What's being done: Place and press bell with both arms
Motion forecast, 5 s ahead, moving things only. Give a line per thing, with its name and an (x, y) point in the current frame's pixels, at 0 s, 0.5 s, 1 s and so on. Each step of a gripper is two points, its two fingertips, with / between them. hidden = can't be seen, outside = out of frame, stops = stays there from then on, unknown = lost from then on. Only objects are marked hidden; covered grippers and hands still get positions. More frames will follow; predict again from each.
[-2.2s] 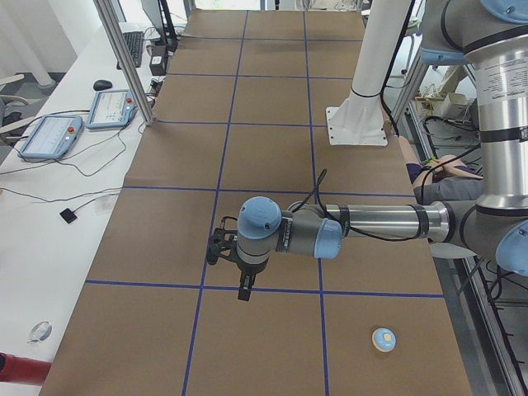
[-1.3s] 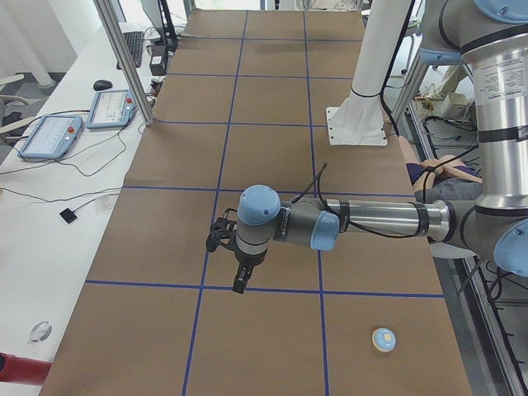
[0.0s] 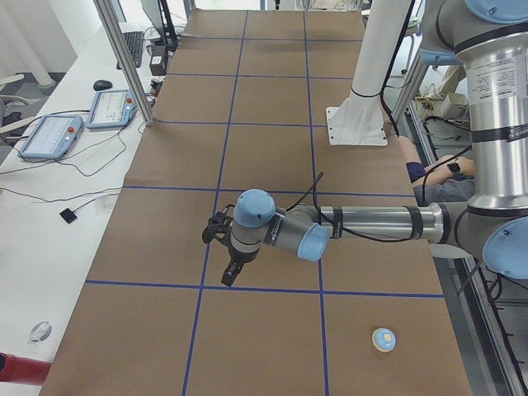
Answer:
robot's left gripper: (230, 281)/(245, 256) (255, 298)/(268, 272) (294, 317)/(302, 290) (336, 339)/(340, 310) (361, 358)/(364, 327) (369, 360)/(372, 328) (368, 352)/(370, 321) (364, 342)/(363, 312) (373, 350)/(371, 320) (376, 353)/(375, 323) (380, 356)/(380, 326)

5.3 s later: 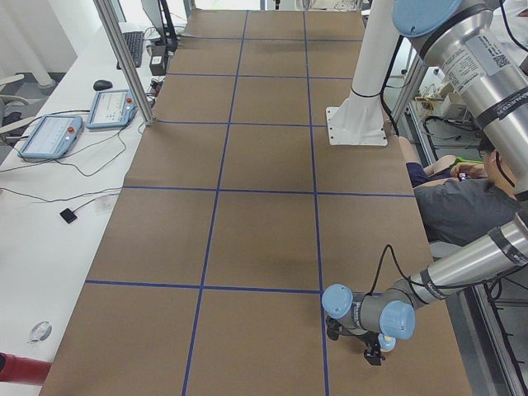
light blue call bell: (384, 340) (384, 340) (384, 340) (384, 339) (384, 338) (381, 325) (377, 309) (352, 287) (313, 262) (277, 230) (247, 188)
robot's left gripper: (382, 358)/(382, 328) (379, 354)/(380, 325) (380, 353)/(381, 324) (381, 350)/(382, 329) (380, 347)/(381, 327) (379, 335)/(381, 316) (376, 315)/(378, 297) (354, 299)/(357, 282) (309, 274)/(314, 258) (267, 238)/(272, 224) (235, 192)/(241, 179)

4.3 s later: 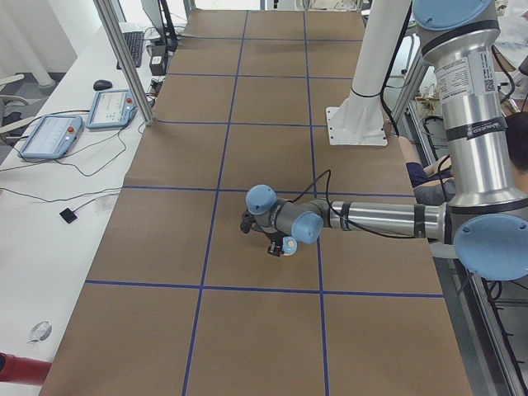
light blue call bell: (288, 246) (258, 204) (240, 164) (246, 128) (251, 118) (257, 121) (262, 123) (262, 123) (262, 123) hidden hidden
robot's left gripper: (282, 253)/(287, 237) (244, 210)/(250, 197) (230, 164)/(234, 152) (240, 129)/(242, 120) (253, 122)/(253, 113) (256, 128)/(257, 120) (258, 127)/(259, 119) (257, 121)/(258, 109) (241, 118)/(242, 105) (232, 141)/(237, 126) (222, 178)/(233, 162)
robot's right gripper: (276, 10)/(274, 2) (276, 10)/(274, 2) (276, 10)/(275, 2) (277, 10)/(275, 2) (277, 10)/(275, 2) (277, 11)/(276, 3) (277, 11)/(276, 3) (277, 10)/(275, 2) (273, 10)/(270, 2) (264, 8)/(260, 0) (255, 11)/(250, 5)

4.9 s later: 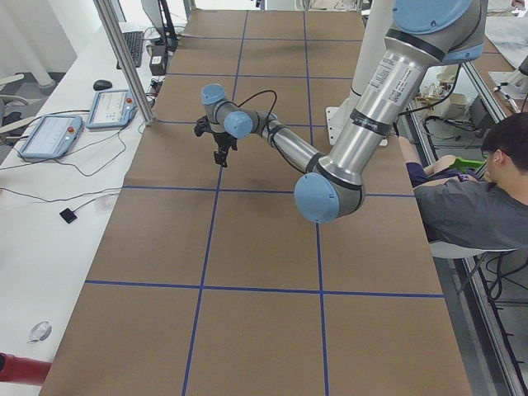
robot's left gripper: (225, 169)/(235, 154) (217, 208)/(230, 190) (222, 257)/(233, 233) (229, 280)/(240, 253) (238, 287)/(249, 259) stops
robot's right gripper: (257, 9)/(252, 3) (250, 24)/(246, 20) (248, 47)/(247, 42) (254, 67)/(255, 60) (256, 85)/(259, 75) (256, 100)/(259, 90) (258, 107)/(258, 106) (263, 114)/(263, 114) (263, 115)/(263, 115) (260, 117)/(260, 117) (260, 118)/(260, 118)

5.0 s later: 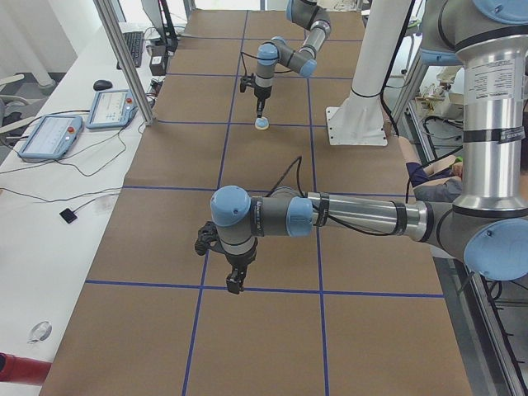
robot's right gripper: (260, 118)/(260, 118) (261, 119)/(261, 119) (261, 119)/(261, 119) (260, 117)/(260, 117) (251, 107)/(252, 105) (236, 76)/(238, 67) (233, 42)/(231, 33) (251, 19)/(248, 10) (268, 9)/(266, 1) stops

